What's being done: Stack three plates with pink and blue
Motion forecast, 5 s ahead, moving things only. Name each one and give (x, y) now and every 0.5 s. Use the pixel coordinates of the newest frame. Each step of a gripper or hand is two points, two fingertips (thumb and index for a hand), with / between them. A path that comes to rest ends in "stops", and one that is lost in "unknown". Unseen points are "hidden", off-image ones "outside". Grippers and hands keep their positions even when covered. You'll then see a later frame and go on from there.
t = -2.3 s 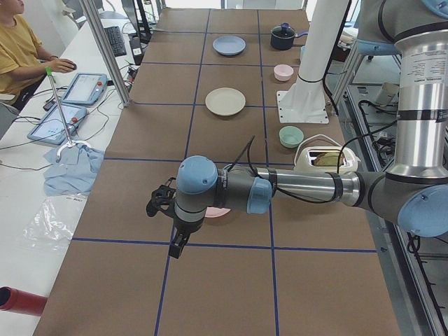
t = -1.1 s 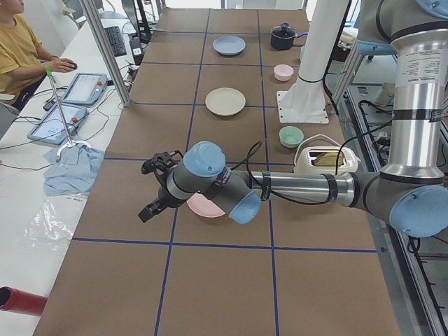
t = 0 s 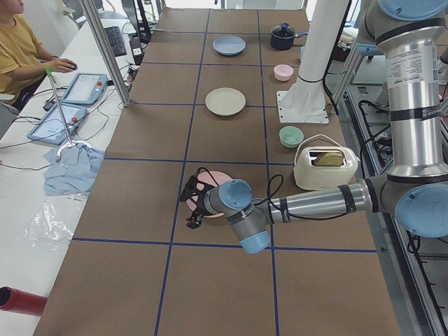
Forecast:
pink plate: (211, 194) (211, 194) (211, 194) (211, 193) (211, 179) (211, 148) (210, 109) (220, 97) (225, 98) stops
hand on the right: (52, 59)/(56, 60) (49, 58)/(54, 60) (46, 58)/(52, 60) (47, 52)/(53, 54) (55, 42)/(62, 44) (75, 35)/(83, 35) (104, 30)/(112, 30) (111, 31)/(118, 31) (110, 32)/(117, 32) (109, 32)/(116, 31) (107, 31)/(113, 30)
robot's left gripper: (188, 219)/(199, 198) (200, 223)/(206, 202) (204, 227)/(208, 209) (204, 219)/(206, 212) (205, 204)/(205, 203) (197, 164)/(197, 164) (201, 122)/(201, 121) (221, 108)/(221, 107) (224, 111)/(224, 111) (227, 113)/(228, 107) (213, 111)/(218, 97)

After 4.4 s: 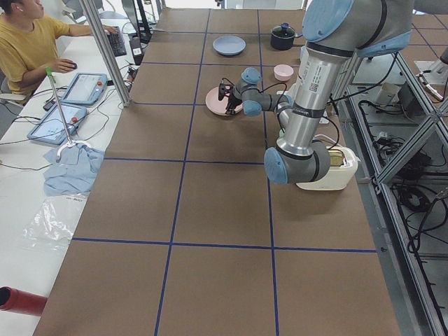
blue plate: (229, 45) (229, 45) (229, 45) (229, 45) (229, 45) (228, 46) (218, 51) (209, 56) (217, 75) (225, 92) (225, 94)
hand on the right: (109, 32)/(116, 32) (107, 31)/(113, 30) (105, 30)/(110, 28) (104, 29)/(109, 27) (104, 29)/(109, 27) (100, 32)/(104, 30) (78, 45)/(82, 45) (56, 58)/(60, 59) (54, 59)/(58, 60) (54, 59)/(58, 60) outside
robot's left gripper: (227, 113)/(227, 110) (218, 110)/(221, 97) (204, 115)/(211, 101) stops
robot's right gripper: (220, 7)/(218, 3) (219, 11)/(218, 7) (222, 25)/(222, 21) (228, 34)/(228, 30) (231, 39)/(231, 36) (230, 39)/(230, 38) (222, 39)/(222, 39) (209, 48)/(209, 48) (221, 66)/(221, 65) (228, 79)/(228, 79) (225, 82)/(226, 78)

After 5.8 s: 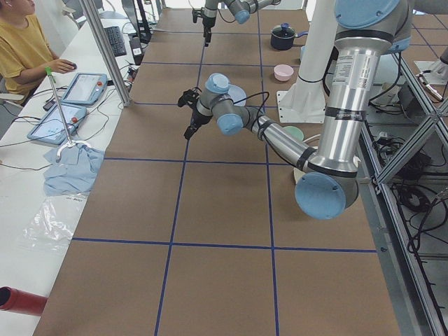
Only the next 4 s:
robot's left gripper: (187, 139)/(198, 127) (180, 186)/(191, 168) (180, 232)/(186, 209) (177, 254)/(185, 229) (191, 257)/(200, 232) (196, 247)/(204, 222) (195, 247)/(204, 222) (194, 249)/(203, 225) (194, 250)/(203, 225)
robot's right gripper: (208, 45)/(207, 37) (219, 17)/(217, 11) (232, 16)/(230, 11) (232, 16)/(231, 10) (232, 15)/(231, 9) (231, 14)/(230, 9) stops

